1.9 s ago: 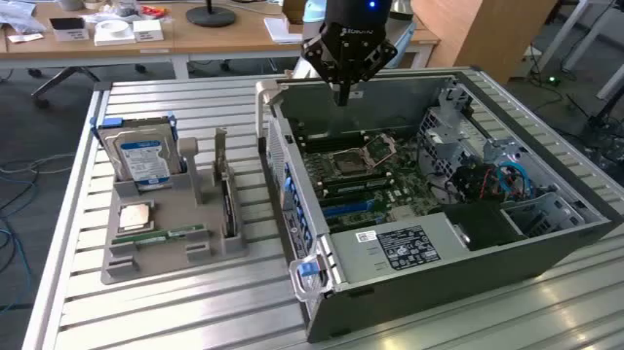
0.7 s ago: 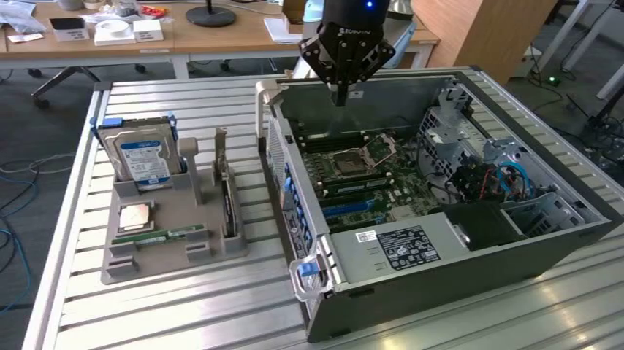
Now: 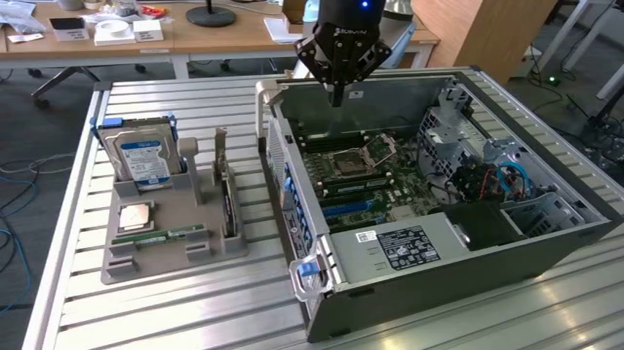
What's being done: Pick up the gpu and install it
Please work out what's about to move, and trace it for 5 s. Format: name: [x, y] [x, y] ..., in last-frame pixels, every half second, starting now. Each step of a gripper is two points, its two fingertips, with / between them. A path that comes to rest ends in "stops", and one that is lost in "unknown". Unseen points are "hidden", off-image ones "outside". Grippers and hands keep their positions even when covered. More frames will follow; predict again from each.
gripper: [334, 100]/[334, 100] [331, 100]/[331, 100] [329, 100]/[328, 100] [326, 100]/[326, 100] [324, 101]/[324, 101] [322, 101]/[322, 101] [319, 101]/[319, 101] [316, 101]/[315, 101] [312, 102]/[312, 102] [308, 102]/[308, 102] [304, 102]/[304, 102]

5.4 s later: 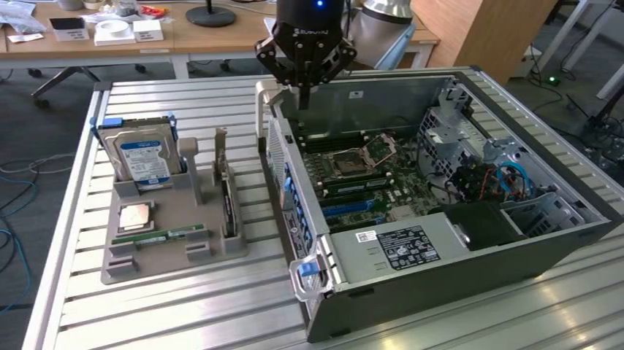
gripper: [302, 103]/[301, 103] [298, 103]/[298, 103] [294, 103]/[293, 103] [290, 104]/[289, 104] [286, 104]/[286, 104] [282, 104]/[282, 104] [278, 105]/[278, 105] [273, 105]/[273, 105] [268, 106]/[267, 106] [262, 106]/[262, 106] [256, 107]/[256, 107]

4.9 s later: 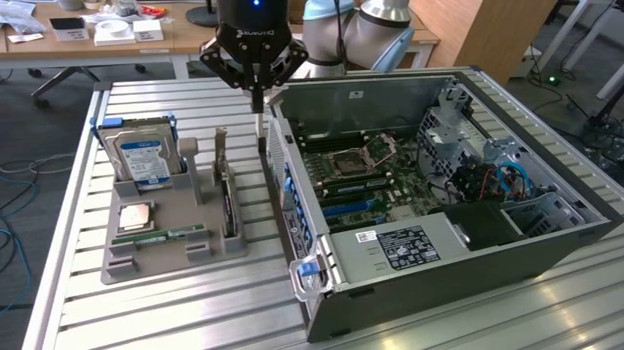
gripper: [257, 107]/[257, 107] [252, 107]/[252, 107] [246, 108]/[246, 108] [241, 108]/[240, 108] [234, 109]/[234, 109] [230, 109]/[229, 109] [225, 110]/[225, 110] [221, 110]/[220, 110] [216, 111]/[216, 111] stops

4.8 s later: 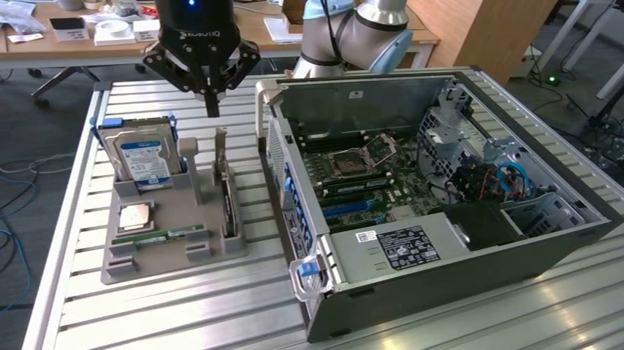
gripper: [214, 111]/[213, 111] [214, 111]/[213, 111] [214, 113]/[213, 113] [214, 115]/[214, 115] [214, 117]/[214, 117] [215, 119]/[214, 119] stops

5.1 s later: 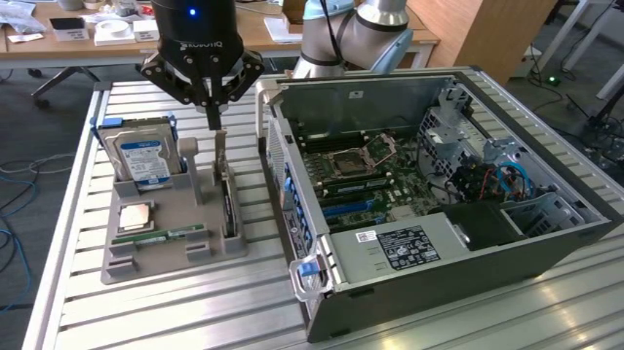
gripper: [215, 124]/[215, 124] [220, 123]/[210, 124] [228, 122]/[202, 124] [232, 121]/[197, 123] [232, 121]/[197, 124] [232, 122]/[197, 124] [233, 124]/[198, 126] [233, 127]/[198, 129] [233, 129]/[199, 131] [233, 132]/[199, 134] [234, 134]/[200, 136]

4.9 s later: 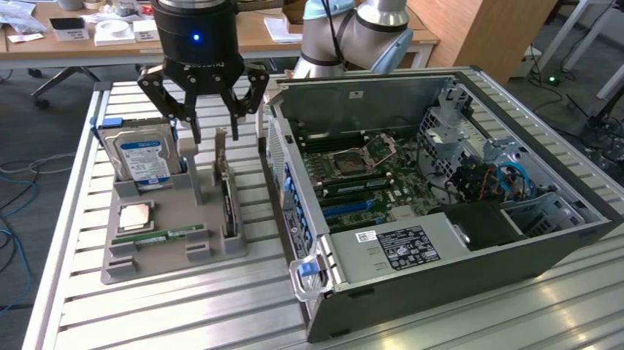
gripper: [234, 134]/[200, 136] [234, 136]/[200, 138] [234, 137]/[201, 140] [234, 139]/[201, 141] [234, 139]/[201, 141] [234, 140]/[201, 142] [234, 141]/[201, 144] [234, 143]/[202, 145] [235, 145]/[202, 148] stops

